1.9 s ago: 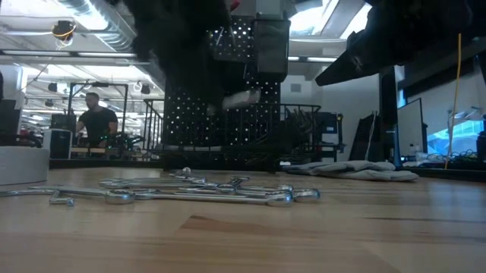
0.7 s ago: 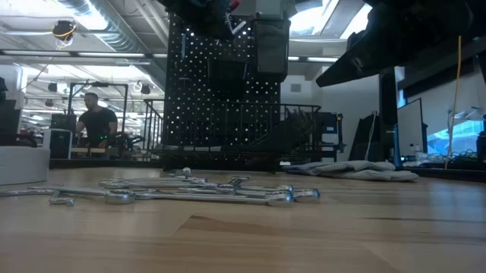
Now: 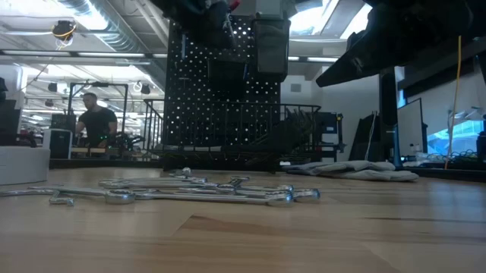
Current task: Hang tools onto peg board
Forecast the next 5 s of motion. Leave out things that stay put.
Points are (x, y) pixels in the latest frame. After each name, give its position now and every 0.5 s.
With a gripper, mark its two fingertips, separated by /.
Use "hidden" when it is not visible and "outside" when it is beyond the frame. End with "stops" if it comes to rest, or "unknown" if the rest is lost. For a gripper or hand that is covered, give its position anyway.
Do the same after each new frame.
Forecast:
robot's left gripper: (221, 46)/(229, 46) (225, 12)/(230, 7) (215, 44)/(216, 38) (201, 105)/(208, 102) (189, 149)/(202, 151) (184, 161)/(197, 165) (182, 170)/(195, 175) (187, 172)/(191, 174) (201, 154)/(204, 155) (225, 26)/(228, 24) (226, 31)/(230, 30)

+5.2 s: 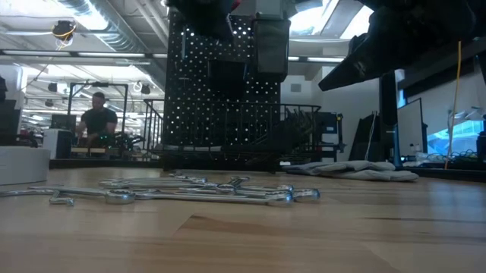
silver combination wrench: (84, 193) (84, 193) (84, 193) (84, 193) (84, 193) (84, 193) (84, 193) (84, 193) (87, 191) (95, 165) (143, 71)
robot's left gripper: (227, 39)/(231, 38) (225, 45)/(230, 44) (221, 37)/(229, 35) (186, 20)/(184, 11) (158, 54)/(143, 44) (116, 137)/(79, 135) (136, 172)/(102, 176) (125, 195)/(97, 203) (115, 200)/(112, 201) (125, 168)/(122, 168) (167, 73)/(166, 72)
robot's right gripper: (325, 72)/(320, 78) (325, 72)/(320, 78) (325, 73)/(320, 78) (325, 71)/(320, 77) (325, 71)/(319, 77) (325, 72)/(319, 77) (335, 72)/(324, 80) (334, 72)/(324, 80) (335, 72)/(325, 82) (335, 72)/(325, 82) (324, 50)/(316, 65)

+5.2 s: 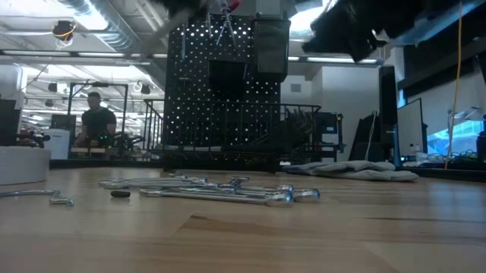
silver combination wrench: (164, 30) hidden hidden hidden hidden (222, 11) (218, 8) (217, 7) hidden hidden hidden
robot's left gripper: (198, 16)/(197, 14) outside outside outside outside outside outside outside outside outside outside
robot's right gripper: (310, 17)/(303, 39) outside outside outside outside outside outside outside outside outside outside

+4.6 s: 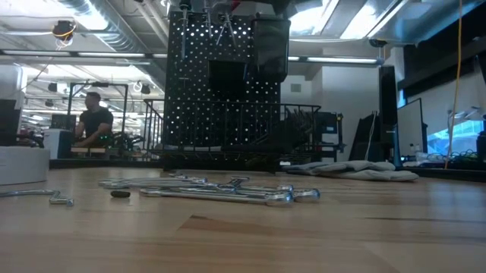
silver combination wrench: hidden hidden hidden hidden hidden (182, 67) (180, 66) (179, 47) (175, 20) hidden (207, 13)
robot's left gripper: outside outside outside outside (114, 26)/(106, 13) (117, 25)/(109, 13) (121, 28)/(115, 17) (121, 28)/(115, 16) (137, 5)/outside outside outside
robot's right gripper: outside outside outside outside (184, 52)/(185, 53) (183, 63)/(184, 64) (184, 75)/(185, 76) (183, 70)/(184, 70) (164, 8)/(165, 10) outside outside

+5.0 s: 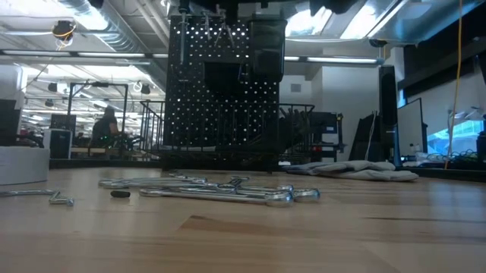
silver combination wrench: (207, 13) (205, 11) hidden hidden (169, 65) (167, 75) (166, 81) (166, 81) (167, 85) (172, 86) (179, 89)
robot's left gripper: outside outside outside (146, 44)/(146, 43) (165, 61)/(165, 61) (167, 82)/(167, 82) (170, 90)/(170, 90) (168, 93)/(168, 93) (172, 96)/(172, 96) (173, 94)/(173, 94) (184, 104)/(184, 103)
robot's right gripper: outside outside outside outside (276, 70)/(274, 73) stops

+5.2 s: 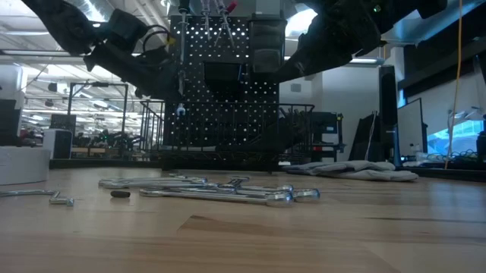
robot's left gripper: (183, 101)/(183, 101) (182, 100)/(184, 100) (163, 88)/(168, 86) (154, 42)/(149, 32) (148, 60)/(137, 50) (174, 105)/(163, 102) (185, 149)/(175, 152) (190, 165)/(184, 169) (185, 182)/(177, 187) (184, 183)/(171, 189) (180, 160)/(174, 164)

